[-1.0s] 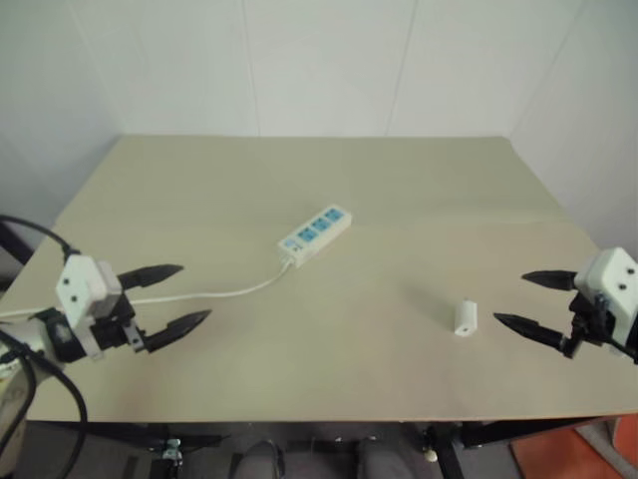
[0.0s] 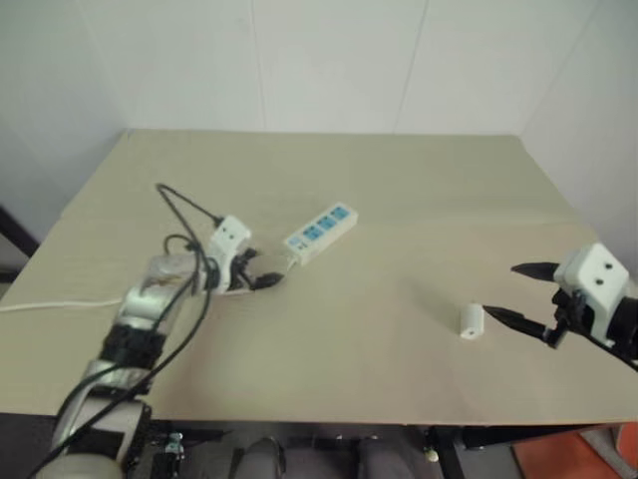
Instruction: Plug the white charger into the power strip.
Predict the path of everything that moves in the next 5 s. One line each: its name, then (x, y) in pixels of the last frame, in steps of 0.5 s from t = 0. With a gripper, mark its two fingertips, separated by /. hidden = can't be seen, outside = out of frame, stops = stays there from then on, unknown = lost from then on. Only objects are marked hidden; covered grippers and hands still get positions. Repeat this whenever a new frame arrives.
white power strip with blue sockets: (320, 234) (330, 264) (343, 302) (346, 302) (342, 301) (340, 303) (343, 317) (349, 334) (351, 333) (348, 332) (345, 332)
left gripper: (259, 252)/(284, 276) (274, 284)/(287, 300) (281, 314)/(282, 323) (278, 287)/(280, 332) (317, 281)/(320, 321) (308, 288)/(318, 329) (310, 298)/(317, 339) (314, 310)/(316, 350) (315, 310)/(319, 351) (312, 311)/(318, 351) (308, 312)/(315, 352)
right gripper: (510, 268)/(482, 306) (505, 269)/(478, 308) (501, 271)/(475, 311) (499, 278)/(474, 317) (492, 272)/(467, 313) (496, 269)/(470, 311) (488, 274)/(478, 321) (478, 280)/(489, 333) (465, 304)/(505, 329) (455, 320)/(495, 334) (454, 323)/(486, 331)

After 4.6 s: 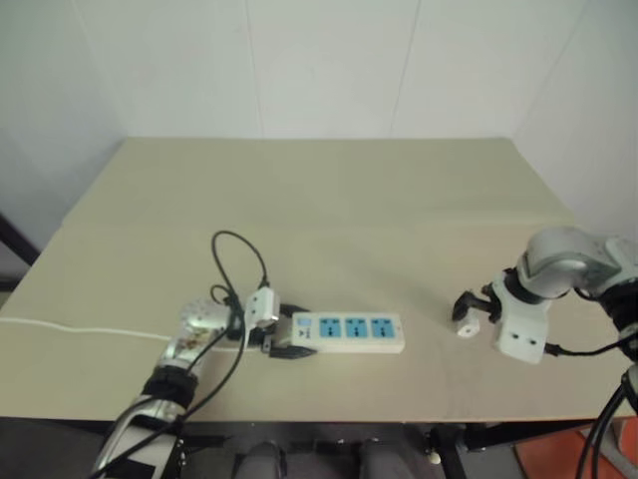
white charger: (469, 319) (467, 318) (459, 316) (417, 299) (359, 261) (328, 310) (326, 308) (330, 312) stops
right gripper: (453, 321)/(492, 336) (454, 324)/(484, 329) (448, 321)/(470, 322) (403, 291)/(419, 304) (348, 249)/(339, 266) (321, 297)/(312, 316) (319, 294)/(311, 313) (323, 298)/(315, 317) stops

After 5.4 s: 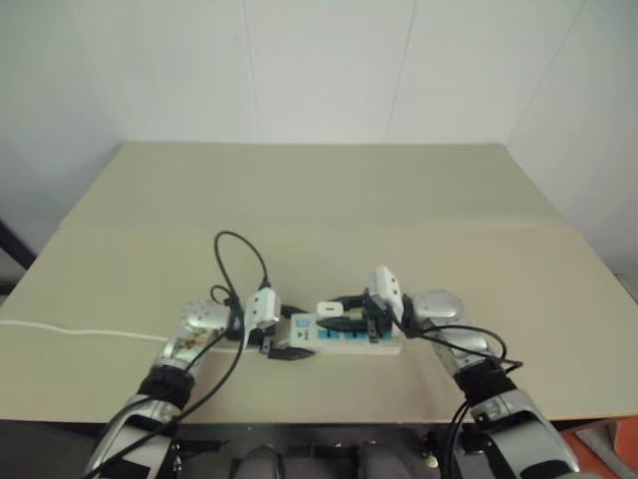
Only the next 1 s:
left gripper: (309, 313)/(316, 353) (305, 314)/(310, 360) (303, 313)/(297, 361)
right gripper: (324, 302)/(316, 322) (324, 301)/(322, 342) (345, 296)/(343, 337)

